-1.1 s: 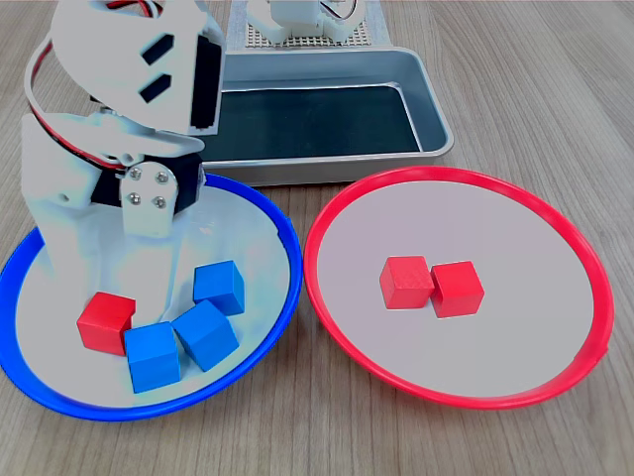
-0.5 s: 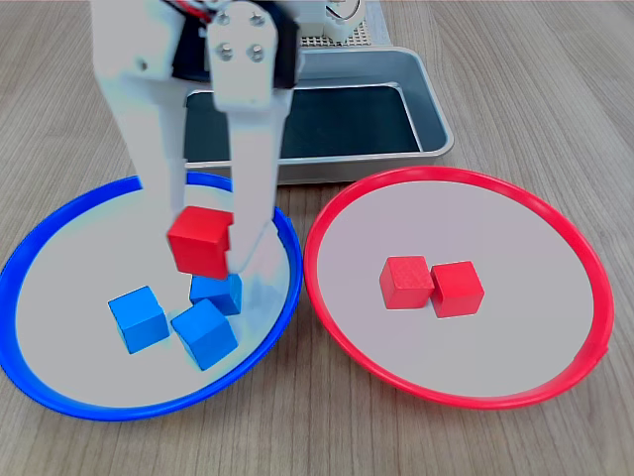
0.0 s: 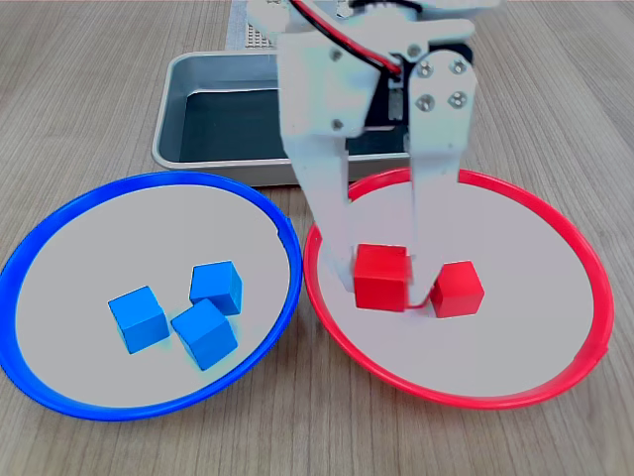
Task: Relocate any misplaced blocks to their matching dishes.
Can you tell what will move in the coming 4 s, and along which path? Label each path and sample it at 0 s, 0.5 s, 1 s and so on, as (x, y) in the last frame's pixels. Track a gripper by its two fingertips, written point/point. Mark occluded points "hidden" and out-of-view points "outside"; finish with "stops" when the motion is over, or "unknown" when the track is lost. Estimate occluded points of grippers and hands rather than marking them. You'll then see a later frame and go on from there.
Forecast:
red cube: (382, 278) (401, 294) (419, 310) stops
white robot gripper: (352, 289)/(416, 302) (369, 300)/(436, 308) (387, 311)/(456, 313) (361, 183)/(407, 178) (334, 94)/(358, 84) (312, 55)/(318, 42) (303, 49)/(302, 37) (304, 67)/(301, 57) (304, 85)/(300, 76)

